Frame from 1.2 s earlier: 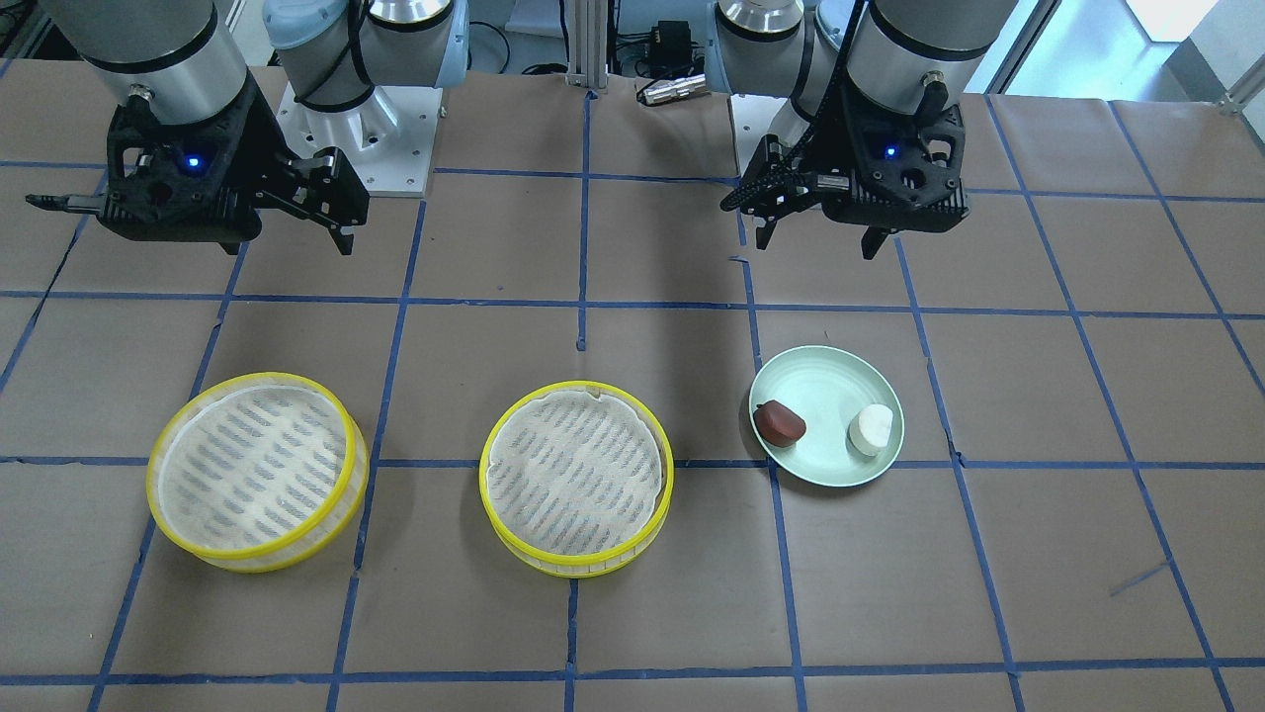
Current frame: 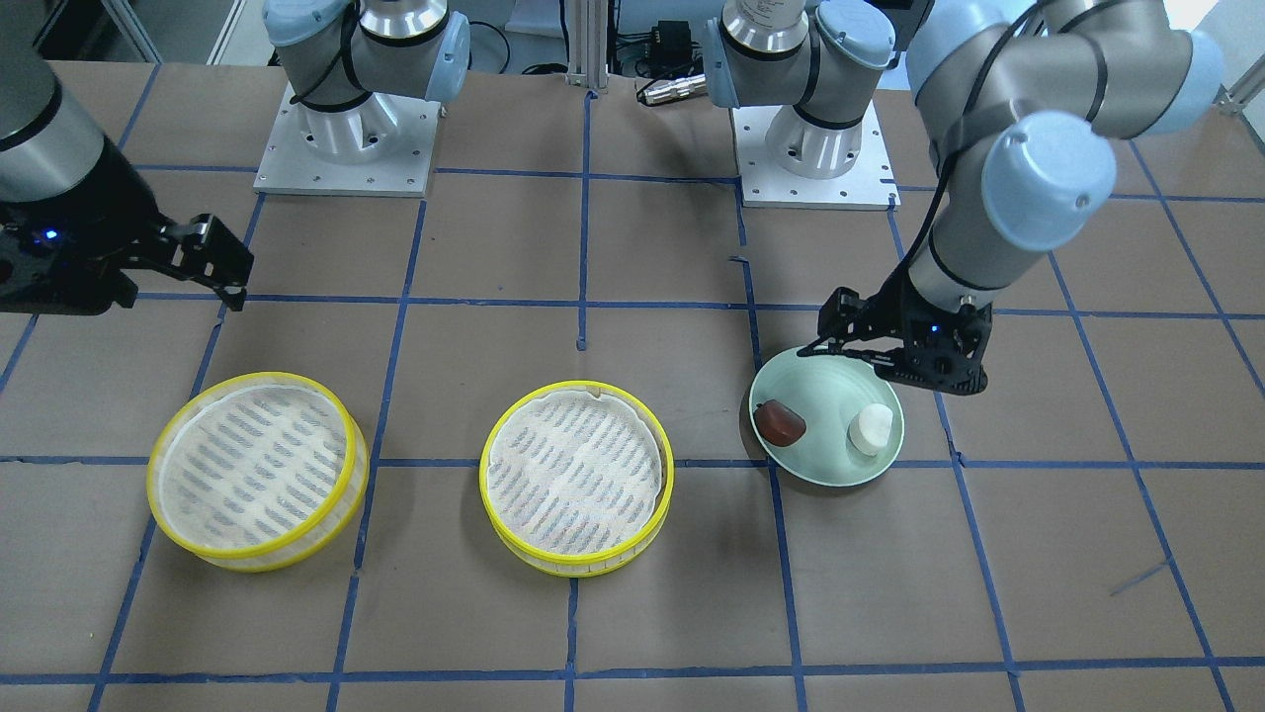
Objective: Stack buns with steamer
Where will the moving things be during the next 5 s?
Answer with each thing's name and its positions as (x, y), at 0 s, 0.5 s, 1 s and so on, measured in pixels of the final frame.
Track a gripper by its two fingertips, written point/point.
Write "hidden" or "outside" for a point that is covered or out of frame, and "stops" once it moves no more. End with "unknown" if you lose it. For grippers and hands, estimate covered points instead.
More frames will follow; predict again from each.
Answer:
yellow-rimmed steamer tray: (257, 471) (257, 471) (257, 471) (256, 471) (254, 472) (252, 473) (238, 473) (332, 471) (435, 470) (539, 469) (569, 467)
white bun: (872, 427) hidden hidden hidden hidden (636, 441) (602, 443) (596, 424) hidden hidden hidden
robot's left gripper: (906, 359)/(833, 346) (901, 438)/(838, 423) (892, 429)/(848, 418) (872, 432)/(863, 430) (795, 451)/(789, 452) (646, 448)/(636, 454) (624, 440)/(591, 467) (638, 436)/(591, 471) (745, 436)/(679, 452) (802, 416)/(735, 419) (788, 419)/(753, 420)
robot's right gripper: (243, 304)/(142, 301) (155, 394)/(60, 394) (165, 424)/(79, 423) (190, 452)/(112, 450) (195, 455)/(140, 453) (159, 462)/(153, 462) (150, 457)/(143, 457) (228, 446)/(221, 445) (350, 434)/(343, 432) (456, 435)/(450, 433) (488, 436)/(482, 435)

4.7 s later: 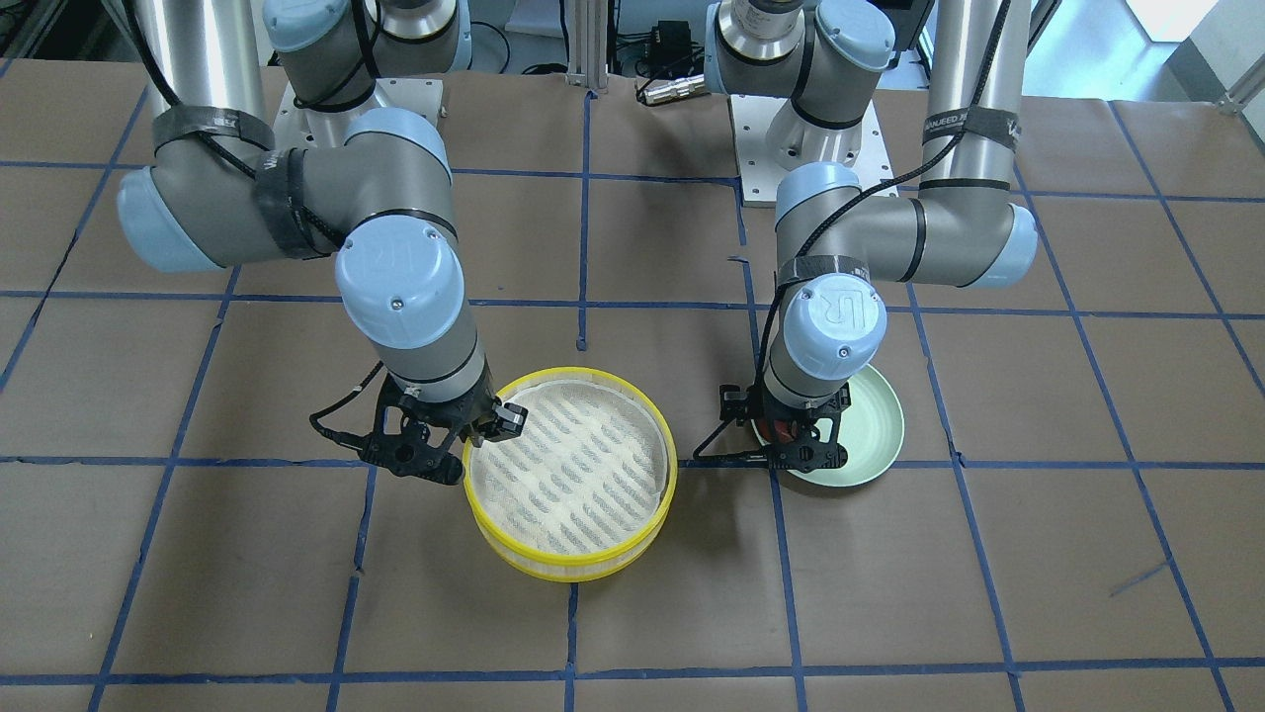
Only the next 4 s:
yellow-rimmed steamer tray: (571, 469) (568, 466) (565, 464) (561, 461) (557, 458) (553, 454) stops
brown bun: (779, 421) (787, 422) (795, 423) (763, 425) (698, 427) (632, 430) (599, 433) (596, 437) (508, 409)
robot's left gripper: (802, 416)/(738, 418) (782, 420)/(760, 420) (800, 418)/(793, 419) (803, 422)/(797, 423) (736, 426)/(732, 428) (639, 428)/(638, 431) (608, 432)/(608, 435) (610, 437)/(609, 442) (625, 410)/(610, 473)
robot's right gripper: (474, 436)/(467, 434) (488, 437)/(481, 435) (471, 437)/(465, 435) (467, 430)/(460, 428) (461, 420)/(455, 418) (460, 418)/(454, 417) (465, 424)/(437, 416) (411, 426)/(338, 411) (354, 285)/(254, 279)

